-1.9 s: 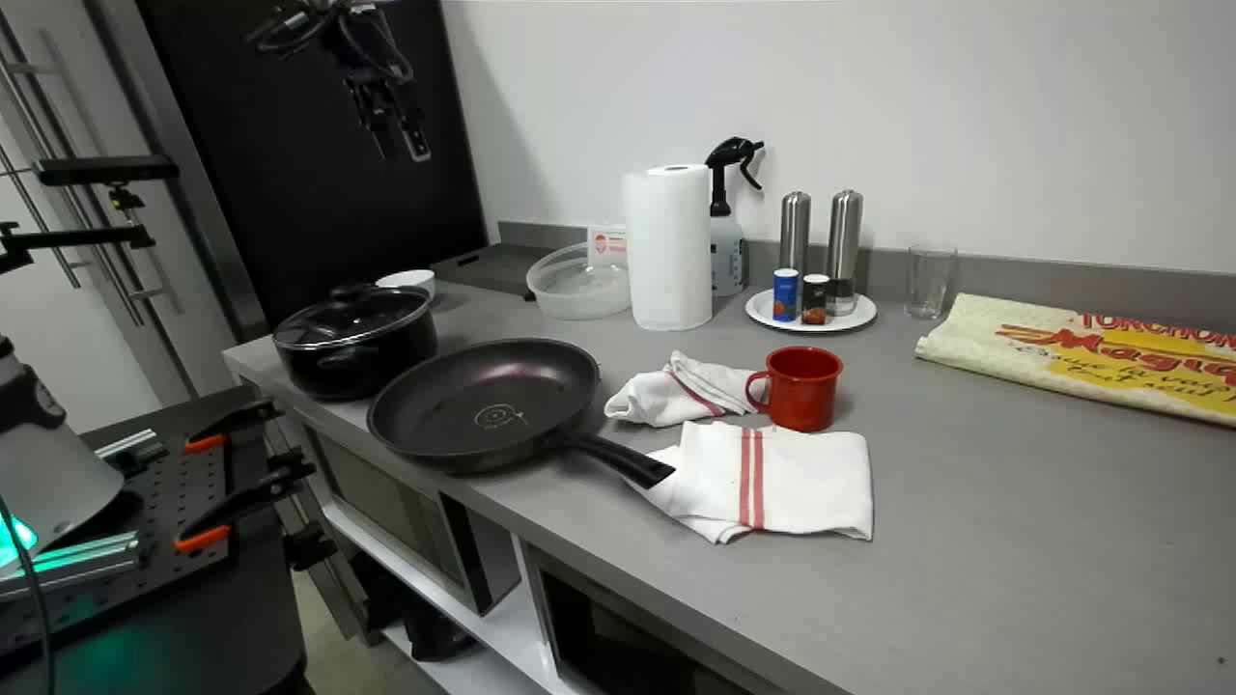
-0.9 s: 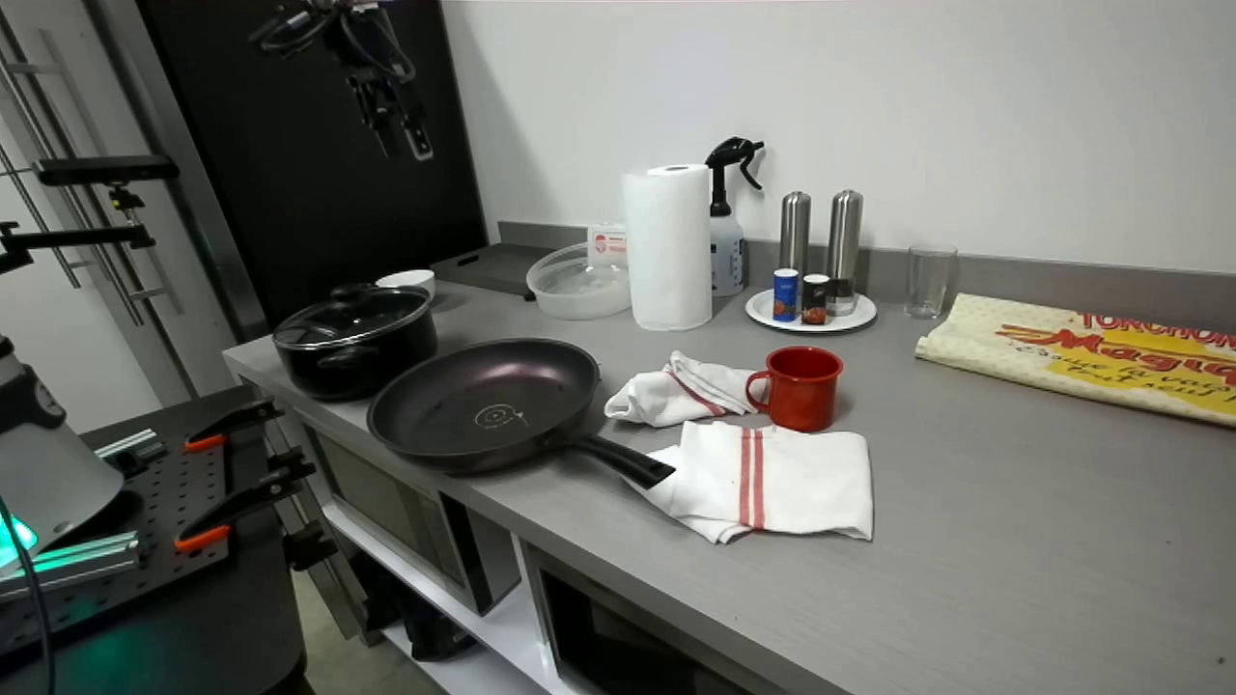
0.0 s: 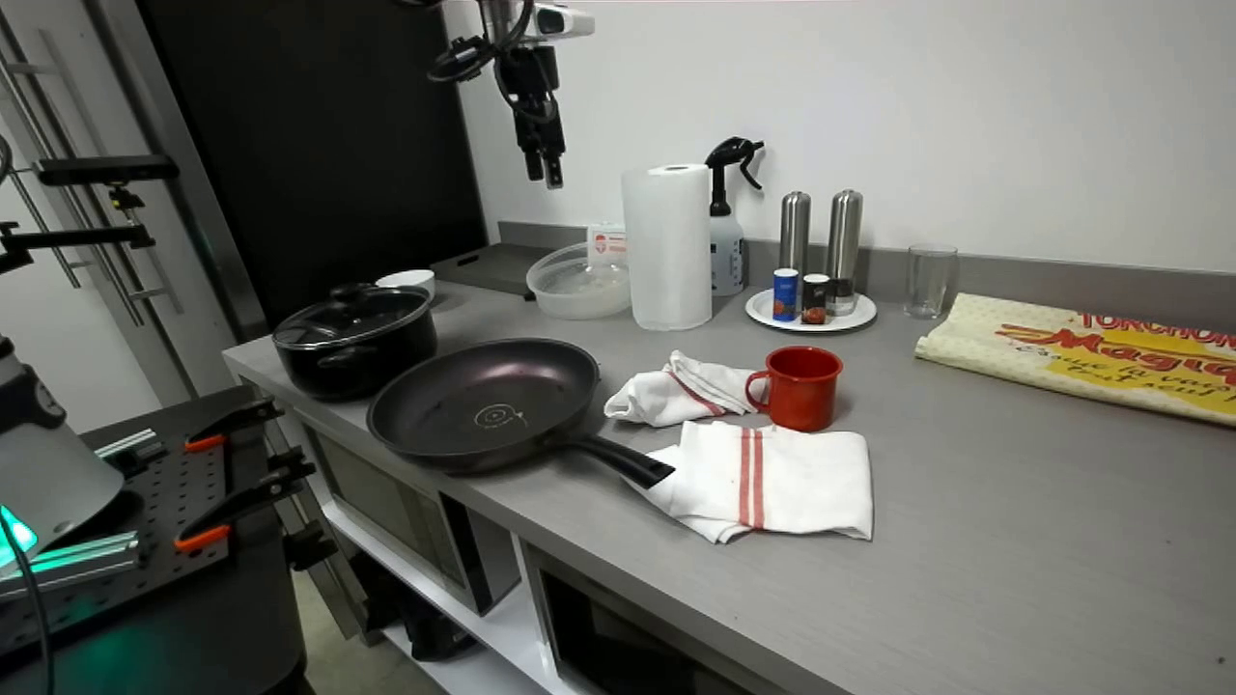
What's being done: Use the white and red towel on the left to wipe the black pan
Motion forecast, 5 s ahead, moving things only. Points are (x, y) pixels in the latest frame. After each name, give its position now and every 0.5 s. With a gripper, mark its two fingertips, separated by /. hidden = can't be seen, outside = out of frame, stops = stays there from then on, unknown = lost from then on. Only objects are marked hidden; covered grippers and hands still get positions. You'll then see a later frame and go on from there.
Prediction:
gripper: (555, 187)/(537, 180) (606, 225)/(596, 212) (620, 276)/(615, 255) (624, 314)/(621, 290) (641, 345)/(639, 318) (662, 380)/(660, 351) (682, 381)/(675, 352) (689, 391)/(680, 361) (690, 402)/(682, 373) (691, 394)/(687, 382) (694, 381)/(692, 376)

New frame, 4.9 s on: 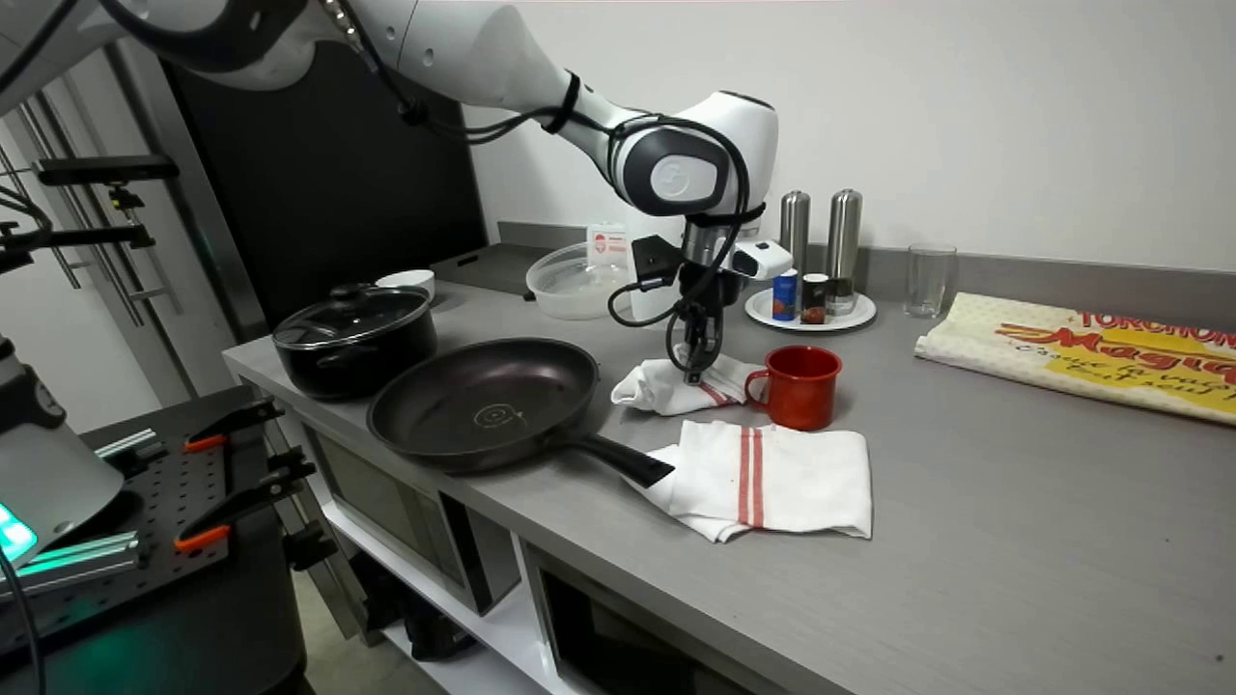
crumpled white towel with red stripes: (686, 384) (698, 332) (639, 305) (575, 279) (513, 306) (490, 338) (486, 351) (481, 362) (476, 379) (473, 390) (471, 391)
gripper: (693, 386)/(691, 381) (705, 332)/(703, 327) (675, 258)/(673, 255) (589, 261)/(587, 259) (522, 296)/(521, 293) (501, 330)/(500, 327) (498, 341)/(497, 338) (497, 352)/(495, 348) (489, 378)/(487, 375) (485, 393)/(484, 390) (485, 394)/(484, 391)

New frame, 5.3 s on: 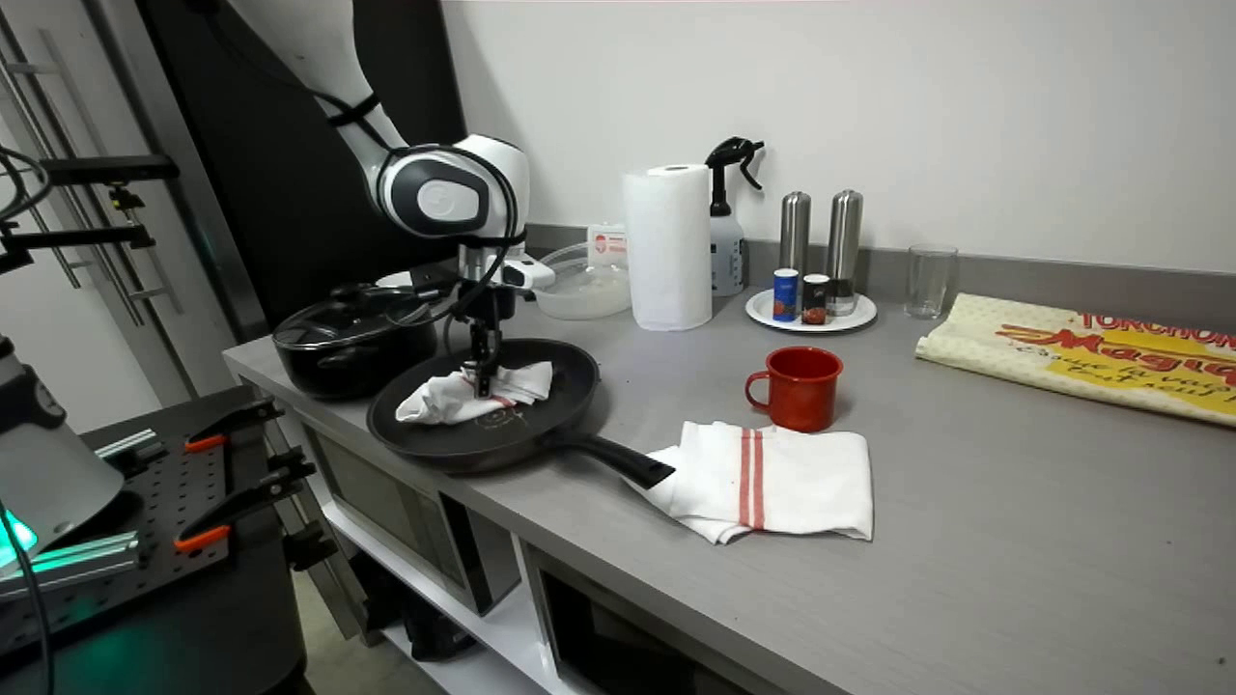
crumpled white towel with red stripes: (471, 394) (469, 412) (465, 429) (465, 427) (464, 425) (469, 414) (493, 401) (515, 395) (533, 388) (522, 370) (513, 362)
gripper: (485, 398)/(484, 395) (481, 417)/(481, 412) (476, 440)/(477, 435) (475, 450)/(477, 445) (476, 440)/(478, 435) (484, 417)/(484, 414) (506, 404)/(506, 401) (528, 401)/(527, 398) (547, 393)/(546, 391) (537, 376)/(535, 374) (522, 367)/(518, 366)

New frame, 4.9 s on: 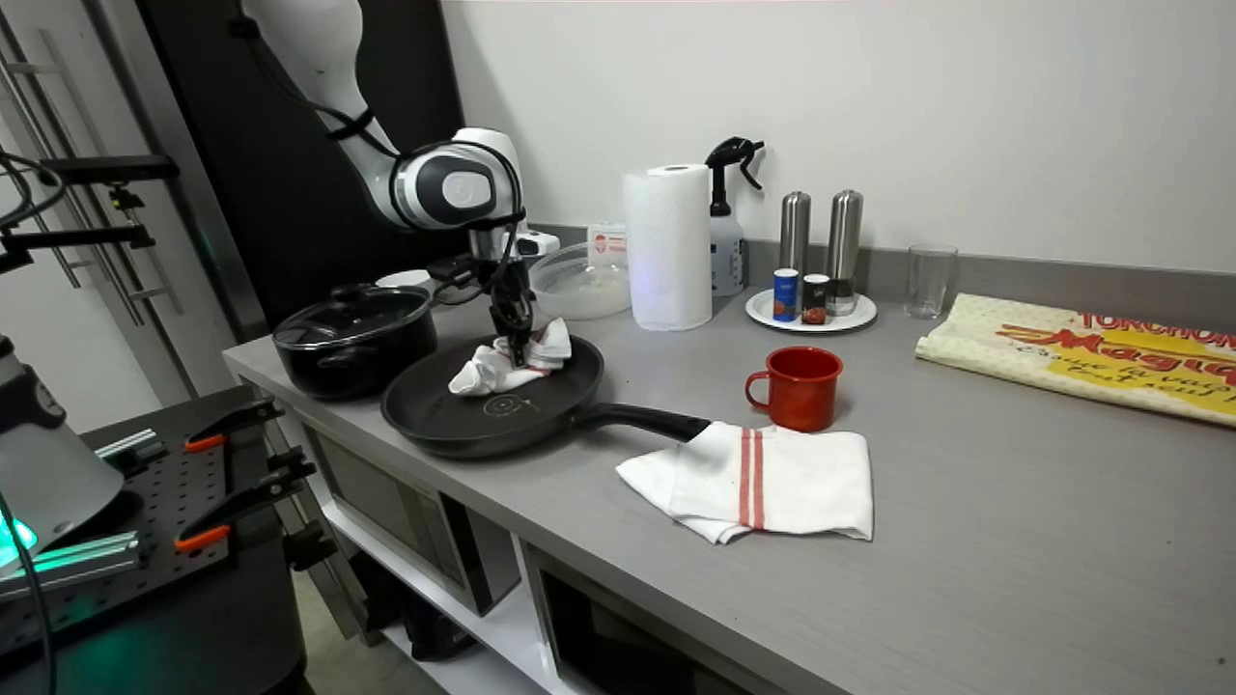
crumpled white towel with red stripes: (512, 361) (520, 370) (529, 382) (524, 382) (519, 382) (513, 382) (506, 378) (498, 374) (495, 373) (505, 384) (506, 398)
gripper: (521, 367)/(518, 365) (532, 376)/(529, 374) (541, 389)/(539, 386) (515, 375)/(513, 373) (505, 371)/(502, 370) (527, 389)/(525, 386) (532, 398)/(531, 394) (511, 381)/(508, 378) (505, 378)/(502, 376) (517, 388)/(514, 386) (520, 403)/(519, 400)

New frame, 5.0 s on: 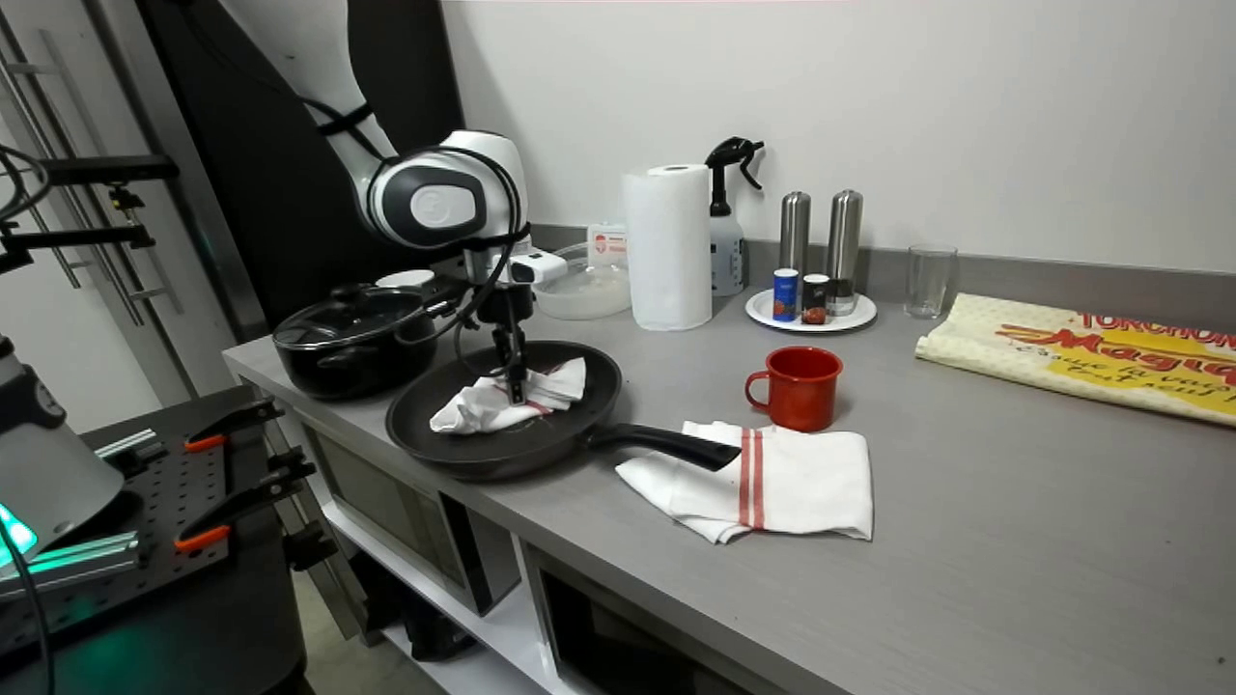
crumpled white towel with red stripes: (506, 398) (503, 395) (491, 376) (476, 367) (472, 357) (470, 348) (482, 335) (515, 318) (548, 309) (590, 319) (631, 328)
black frying pan: (518, 413) (517, 413) (512, 407) (500, 393) stops
gripper: (520, 403)/(519, 400) (518, 402)/(516, 399) (500, 383)/(498, 381) (483, 372)/(479, 369) (476, 368)/(472, 365) (475, 357)/(470, 353) (482, 322)/(477, 317) (516, 299)/(512, 295) (556, 297)/(554, 293) (601, 285)/(599, 283) (638, 318)/(636, 315)

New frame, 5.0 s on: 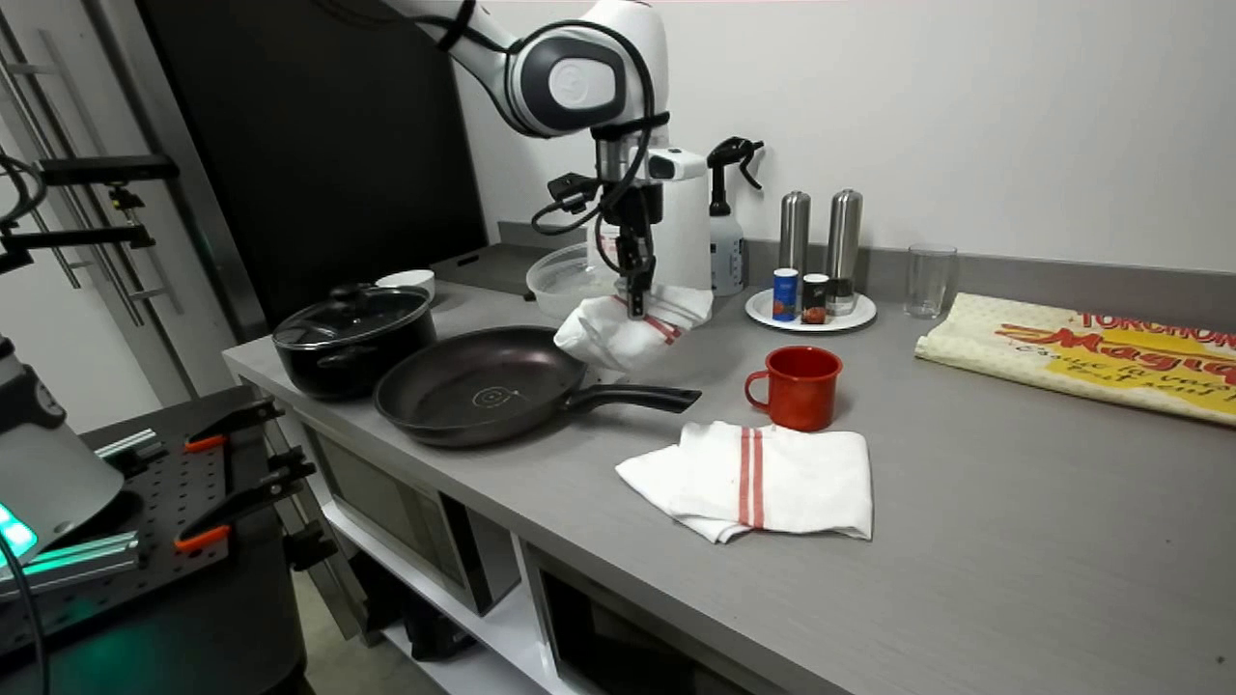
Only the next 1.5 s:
crumpled white towel with red stripes: (631, 328) (651, 360) (655, 375) (655, 375)
gripper: (638, 318)/(636, 315) (657, 353)/(652, 348) (677, 351)/(662, 335) (686, 338)/(666, 320)

